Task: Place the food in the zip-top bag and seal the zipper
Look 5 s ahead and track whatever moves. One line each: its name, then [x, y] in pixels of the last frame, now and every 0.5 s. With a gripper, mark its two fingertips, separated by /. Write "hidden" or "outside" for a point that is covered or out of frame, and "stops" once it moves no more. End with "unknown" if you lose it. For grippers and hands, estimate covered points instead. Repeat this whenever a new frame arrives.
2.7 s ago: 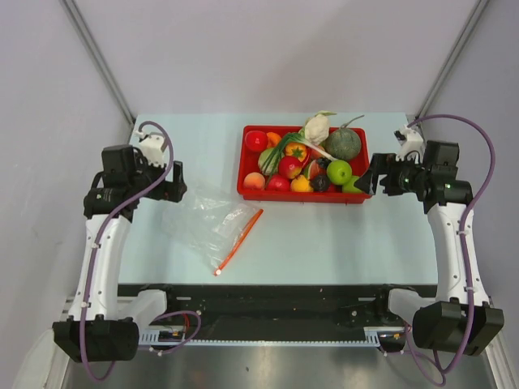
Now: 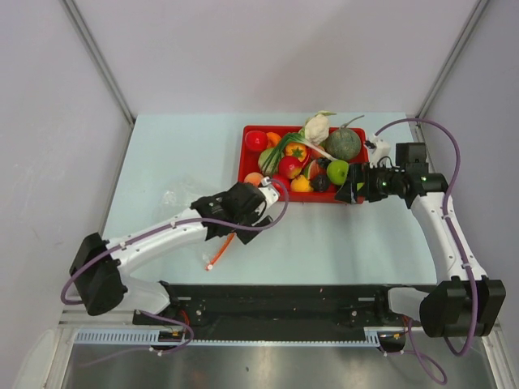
clear zip-top bag with orange zipper: [207, 222] [207, 222] [213, 212] [231, 195] [226, 199] [225, 199] [221, 198] [220, 195] [226, 196] [237, 202] [244, 200]
left gripper: [251, 239]/[268, 222] [243, 247]/[256, 232] [237, 227]/[241, 223] [229, 193]/[231, 190] [224, 192]/[225, 189] [220, 193]/[222, 191] [201, 199]/[203, 196] [189, 198]/[190, 195] [204, 194]/[206, 192] [215, 202]/[217, 200] [226, 197]/[228, 194]
right gripper: [336, 197]/[354, 203] [336, 197]/[354, 203] [327, 193]/[347, 201] [308, 185]/[332, 195] [254, 182]/[276, 189] [225, 189]/[242, 192] [239, 191]/[242, 192] [251, 190]/[254, 192] [249, 186]/[251, 188] [262, 181]/[269, 182] [290, 160]/[308, 162]

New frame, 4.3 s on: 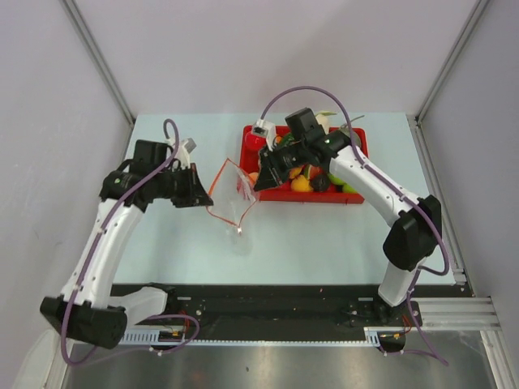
clear zip-top bag with orange zipper: [234, 203] [244, 200] stops
green onion: [295, 147] [295, 147] [295, 147] [295, 147] [295, 141] [294, 128] [285, 126] [263, 150] [260, 163] [262, 168] [254, 191]
left gripper: [211, 204]/[212, 202] [225, 197]/[227, 195] [227, 196]/[229, 194] [227, 196]/[229, 194] [227, 196]/[229, 194] [228, 197]/[229, 194] [226, 196]/[228, 194] [227, 196]/[229, 194] [227, 196]/[229, 194] [228, 197]/[229, 194] [224, 195]/[226, 192]
right gripper: [255, 188]/[257, 190] [277, 165]/[295, 165] [320, 151]/[337, 156] [324, 157]/[335, 161] [327, 152]/[332, 155] [330, 139]/[334, 143] [324, 138]/[327, 141] [308, 157]/[310, 161] [298, 165]/[298, 170] [299, 167]/[298, 172] [283, 191]/[283, 196]

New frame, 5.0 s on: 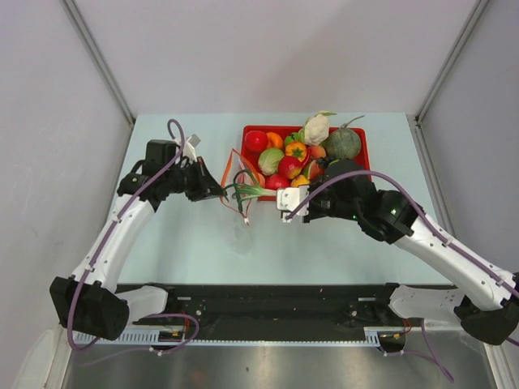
clear zip-top bag with orange zipper: [241, 200] [236, 193] [234, 190] [233, 188] [236, 186] [243, 187] [243, 189] [242, 189] [244, 192] [259, 214] [253, 211]
green onion: [254, 192] [254, 185] [256, 175] [255, 176] [251, 183] [245, 192] [245, 183] [241, 177] [241, 186] [246, 221] [254, 232]
left gripper: [225, 195]/[226, 193] [221, 187]/[222, 184] [219, 183]/[220, 180] [216, 181]/[217, 178] [221, 178]/[222, 175] [233, 179]/[235, 176] [242, 182]/[244, 179] [252, 184]/[253, 181] [253, 181]/[254, 177] [246, 186]/[247, 184] [240, 198]/[241, 195]
right gripper: [283, 192]/[283, 197] [281, 185]/[281, 189] [286, 176]/[285, 181] [284, 176]/[283, 181] [273, 183]/[273, 188] [258, 190]/[259, 195] [272, 185]/[274, 188] [259, 178]/[263, 181] [254, 190]/[261, 194] [257, 190]/[272, 193] [282, 170]/[303, 181]

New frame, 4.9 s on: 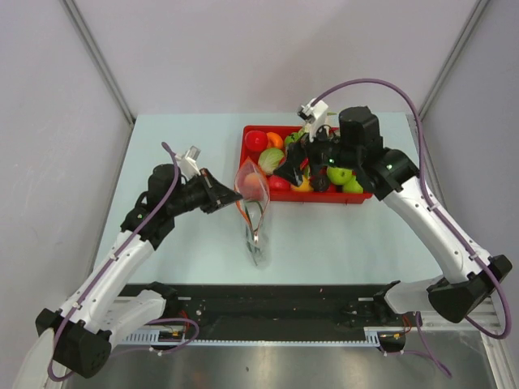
green apple: [339, 172] [339, 172] [339, 172] [340, 170] [342, 167] [329, 150] [257, 174] [251, 195] [253, 213] stops
right gripper: [275, 172]/[297, 184] [319, 162]/[333, 166] [331, 173]/[344, 172] [332, 176]/[346, 172] [334, 173]/[348, 168] [322, 160]/[339, 162] [256, 190]/[279, 195] [248, 207]/[272, 213] [272, 178]/[292, 184] [288, 165]/[303, 170] [285, 175]/[299, 171]

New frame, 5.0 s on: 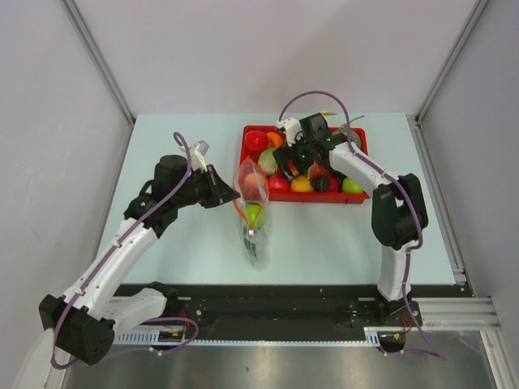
red-yellow apple: [289, 167] [292, 157] [258, 156] [257, 204] [256, 242] stops
white cauliflower with green leaves: [316, 129] [316, 129] [316, 129] [316, 129] [316, 129] [316, 129] [316, 129] [316, 129] [321, 116] [285, 136] [263, 174]
right gripper: [285, 175]/[299, 171] [289, 166]/[303, 162] [254, 171]/[279, 177] [252, 189]/[274, 195] [293, 129]/[309, 138] [298, 126]/[320, 131] [302, 125]/[328, 127] [306, 129]/[325, 130] [318, 116]/[332, 118] [285, 135]/[301, 146] [259, 172]/[273, 183]

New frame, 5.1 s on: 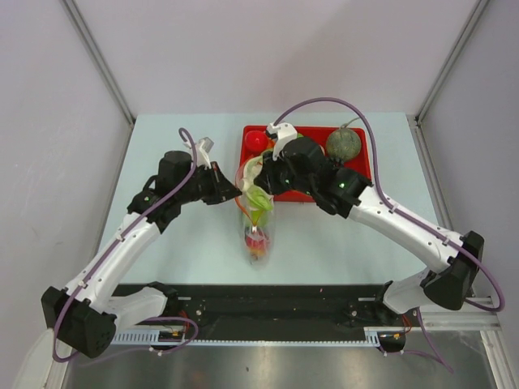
clear zip-top bag with orange zipper: [255, 211] [258, 212] [262, 212] [264, 212] [264, 212] [264, 212] [264, 212] [264, 213] [256, 213] [241, 211] [238, 211]
green onion: [252, 235] [252, 235] [254, 235] [254, 235] [254, 235] [254, 235] [254, 235] [254, 235] [246, 234] [233, 232] [232, 232]
green apple: [256, 216] [255, 217] [255, 217] [255, 217] [255, 217] [255, 217] [255, 217] [255, 219] [250, 215] [236, 211] [235, 211]
red-yellow apple: [256, 243] [256, 244] [257, 245] [257, 246] [257, 246] [257, 246] [257, 246] [258, 246] [250, 244] [236, 242] [235, 242]
white cauliflower with green leaves: [259, 183] [261, 195] [269, 211] [271, 215] [271, 215] [271, 215] [271, 215] [271, 216] [266, 216] [252, 214] [251, 214]
dark purple round fruit: hidden hidden [320, 183] [320, 183] [320, 183] [319, 178] [286, 167] [258, 188] [241, 211] [223, 221] [222, 223]
left gripper: [241, 194]/[242, 192] [242, 194]/[242, 191] [242, 194]/[242, 192] [242, 194]/[242, 192] [242, 194]/[242, 192] [242, 194]/[242, 192] [242, 194]/[242, 192] [241, 194]/[242, 192] [231, 190]/[232, 188] [214, 192]/[215, 189] [210, 194]/[211, 191]
right gripper: [255, 182]/[268, 191] [261, 184]/[274, 194] [285, 157]/[298, 164] [310, 168]/[324, 170] [313, 179]/[327, 179] [314, 178]/[327, 179] [285, 172]/[299, 175] [263, 183]/[283, 190] [284, 176]/[301, 182] [299, 168]/[313, 172] [279, 176]/[293, 175]

